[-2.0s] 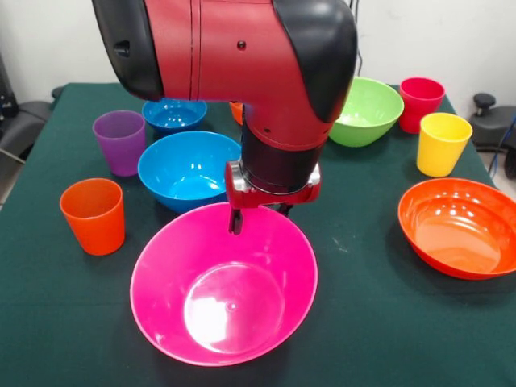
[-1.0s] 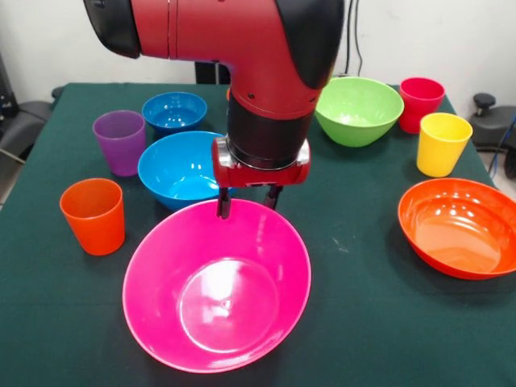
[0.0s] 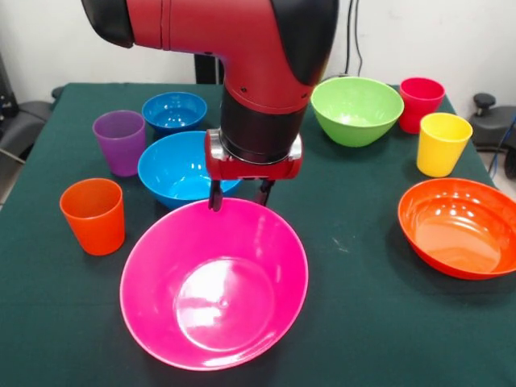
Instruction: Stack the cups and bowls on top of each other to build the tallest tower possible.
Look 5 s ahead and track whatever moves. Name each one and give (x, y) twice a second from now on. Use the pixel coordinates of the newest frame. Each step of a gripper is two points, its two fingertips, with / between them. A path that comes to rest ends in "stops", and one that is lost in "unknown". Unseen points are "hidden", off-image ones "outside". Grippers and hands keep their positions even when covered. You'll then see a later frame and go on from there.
large pink bowl: (214, 284) (219, 283) (223, 282) (223, 282) (223, 282) (223, 282) (223, 282) (223, 282) (223, 282) (223, 281) (220, 273)
gripper: (257, 210)/(225, 211) (266, 210)/(234, 211) (266, 218)/(234, 220) (267, 225)/(235, 226) (268, 227)/(236, 228) (269, 226)/(237, 228) (273, 225)/(241, 226) (275, 224)/(243, 226) (275, 225)/(244, 226) (277, 225)/(245, 227) (283, 227)/(252, 229)

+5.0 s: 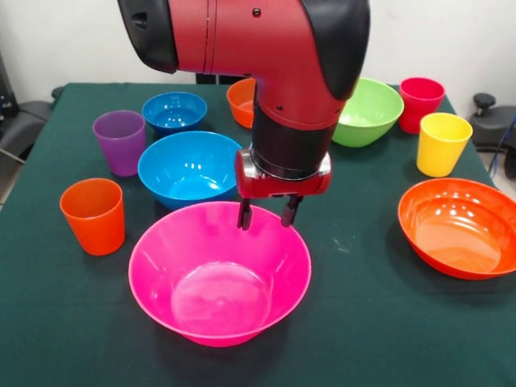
gripper: (284, 227)/(253, 229) (291, 228)/(260, 231) (291, 228)/(260, 230) (293, 225)/(261, 227) (296, 220)/(264, 223) (298, 221)/(265, 223) (301, 221)/(269, 223) (303, 221)/(271, 223) (303, 222)/(271, 224) (303, 223)/(271, 226) (303, 227)/(273, 230)

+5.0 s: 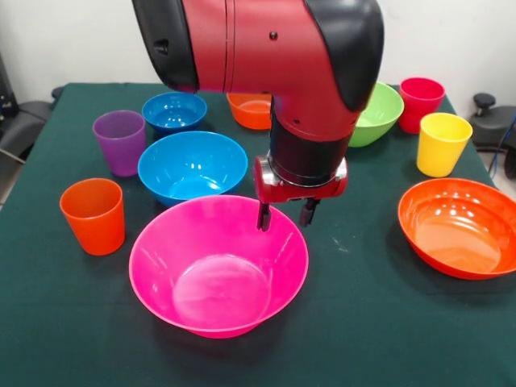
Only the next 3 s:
gripper: (303, 227)/(273, 230) (303, 229)/(273, 232) (302, 229)/(273, 232) (302, 229)/(272, 232) (304, 238)/(274, 241) (305, 242)/(276, 246) (305, 242)/(276, 246)

